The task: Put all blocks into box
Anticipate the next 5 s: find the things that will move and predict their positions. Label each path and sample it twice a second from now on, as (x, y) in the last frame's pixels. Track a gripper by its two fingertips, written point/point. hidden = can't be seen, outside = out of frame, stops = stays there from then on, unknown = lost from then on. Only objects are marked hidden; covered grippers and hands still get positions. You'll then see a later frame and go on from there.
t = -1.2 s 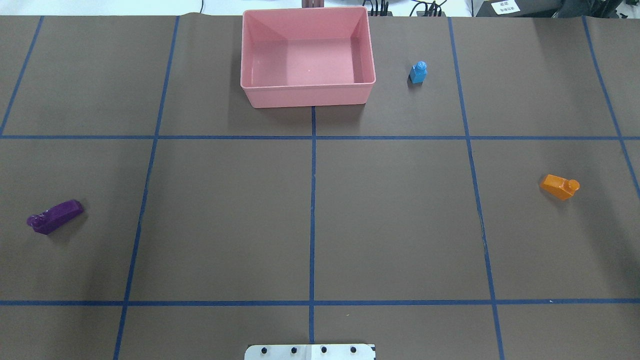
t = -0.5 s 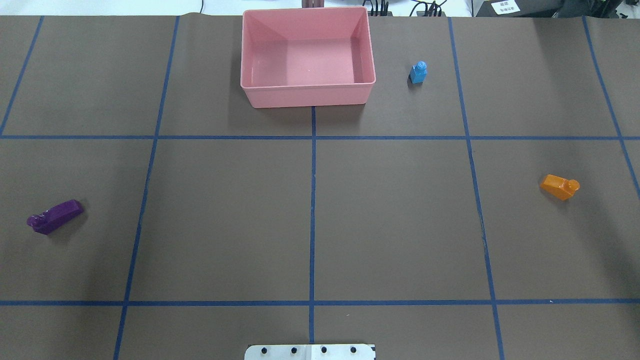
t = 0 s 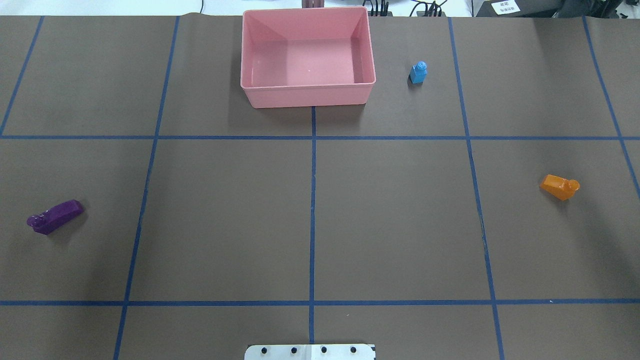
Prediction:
orange block: (560, 187) (560, 187) (560, 187) (560, 187) (560, 187) (560, 187) (535, 164) (479, 116) (406, 63) (355, 38) (324, 40)
robot's right gripper: outside (574, 120)/(604, 101) (539, 157)/(563, 133) (555, 182)/(575, 156) (550, 195)/(566, 170) (550, 190)/(558, 179) (535, 173)/(542, 164) (465, 113)/(476, 107) (386, 57)/(400, 54) (342, 30)/(356, 29) (310, 42)/(323, 42)

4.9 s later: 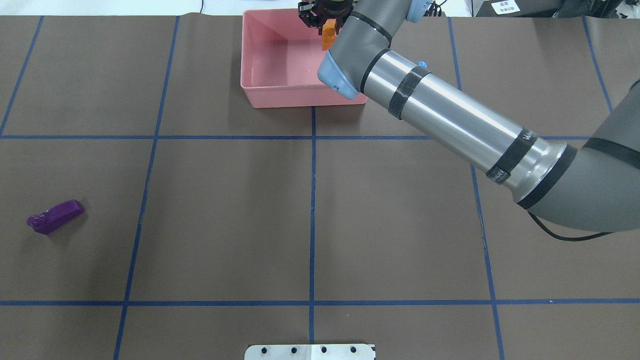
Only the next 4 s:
orange block: (330, 34) (307, 60) (302, 73) (300, 80) stops
robot's left gripper: outside outside outside outside outside outside (25, 173)/(45, 199) (41, 193)/(58, 220) (45, 204)/(59, 226)
robot's right gripper: (313, 38)/(327, 38) (299, 55)/(313, 55) (288, 57)/(318, 56) (301, 39)/(340, 35) (361, 49)/(399, 45) (445, 89)/(485, 82) (490, 124)/(530, 114) (508, 139)/(550, 129) (509, 141)/(551, 130)

